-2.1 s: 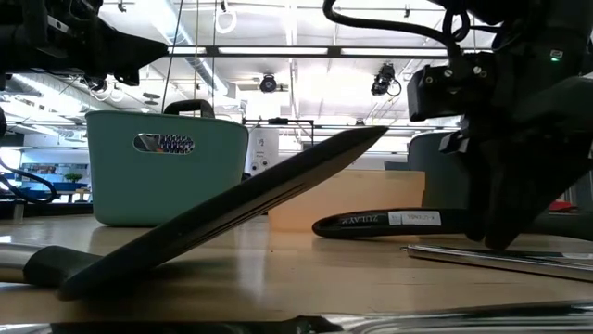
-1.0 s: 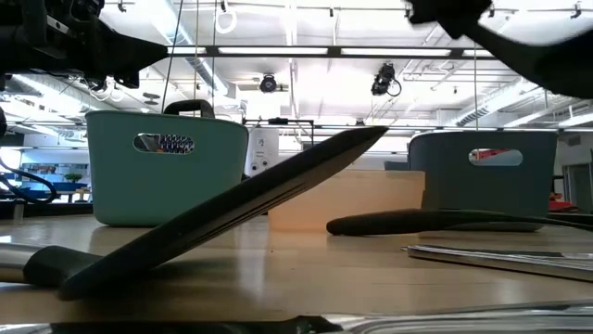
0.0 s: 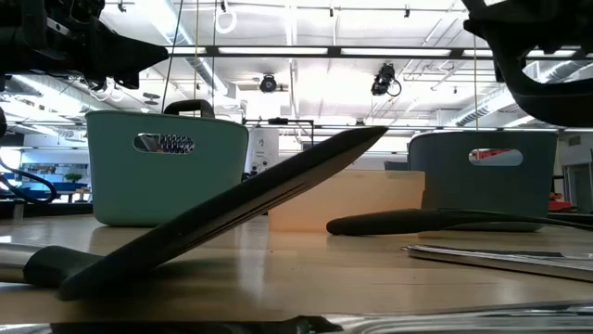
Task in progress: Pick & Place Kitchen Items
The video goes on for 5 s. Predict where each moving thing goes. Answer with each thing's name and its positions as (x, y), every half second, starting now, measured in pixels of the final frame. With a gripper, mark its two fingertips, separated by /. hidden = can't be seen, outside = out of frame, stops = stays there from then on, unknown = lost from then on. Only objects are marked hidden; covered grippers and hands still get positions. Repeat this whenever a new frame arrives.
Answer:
black ladle: (542, 78) (544, 76) (521, 68) (493, 63) (463, 70) (442, 120) (443, 147) (443, 164) (444, 179) (451, 186) (452, 186)
robot's right gripper: (471, 17)/(467, 22) (477, 21)/(473, 26) outside (454, 12)/(455, 13) (408, 54)/(409, 55) (399, 106)/(401, 107) (408, 133)/(409, 134) (412, 154)/(414, 154) (415, 178)/(417, 178) (413, 177)/(419, 179) (404, 146)/(412, 152)

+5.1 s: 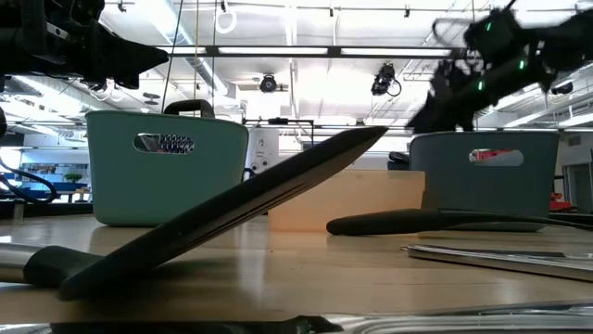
robot's right gripper: (402, 125)/(410, 132) outside outside (473, 46)/(473, 47) (479, 37)/(479, 37) (476, 3)/(475, 4) (523, 13)/(522, 13) outside outside outside outside

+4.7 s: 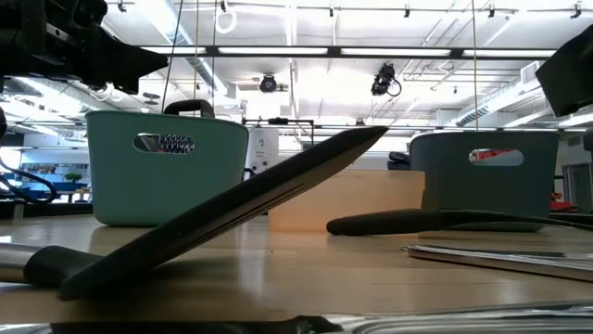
cream-handled knife: (537, 254) (539, 259) (531, 231) (511, 153) (467, 60) (426, 68) (397, 92) (367, 117) hidden hidden hidden
robot's right gripper: outside outside outside outside (480, 49)/(472, 57) (410, 71)/(408, 77) (349, 77)/(351, 81) (346, 84)/(349, 89) (332, 157)/(336, 160) (326, 190)/(330, 192) (343, 199)/(347, 201)

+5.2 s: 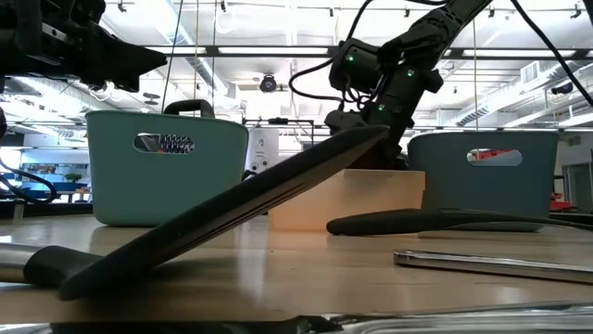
robot's right gripper: (343, 199)/(348, 202) (341, 200)/(345, 203) (341, 180)/(346, 182) (349, 185)/(351, 186) (356, 192)/(359, 192) (358, 194)/(362, 194) (352, 211)/(356, 210) (349, 214)/(355, 214) (348, 155)/(354, 155) outside outside

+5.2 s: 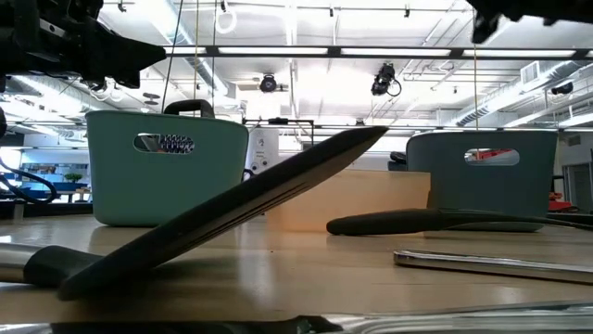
black slotted spatula with steel handle: (181, 227) (181, 227) (181, 227) (181, 227) (181, 227) (181, 227) (181, 227) (177, 224) (171, 213) (159, 181) hidden
robot's left gripper: (165, 53)/(165, 53) (165, 53)/(165, 53) (165, 10)/(165, 10) outside outside outside outside outside outside outside outside
robot's right gripper: outside (461, 18)/(461, 18) (463, 26)/(462, 27) (460, 31)/(459, 32) stops

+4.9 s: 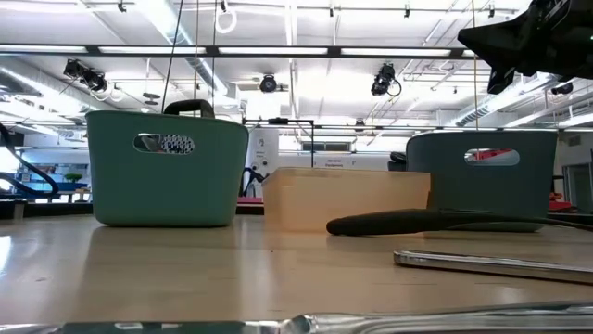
black slotted spatula with steel handle: hidden (40, 13) (89, 33) (122, 13) (148, 11) (196, 31) (185, 56) (174, 82) (175, 104) (177, 126) (178, 148)
robot's left gripper: outside outside (116, 11)/outside outside (154, 1)/(157, 5) (149, 44)/(148, 48) (130, 53)/(125, 57) (133, 58)/(127, 63) (145, 67)/(137, 72) (133, 94)/(123, 97) (146, 114)/(136, 118)

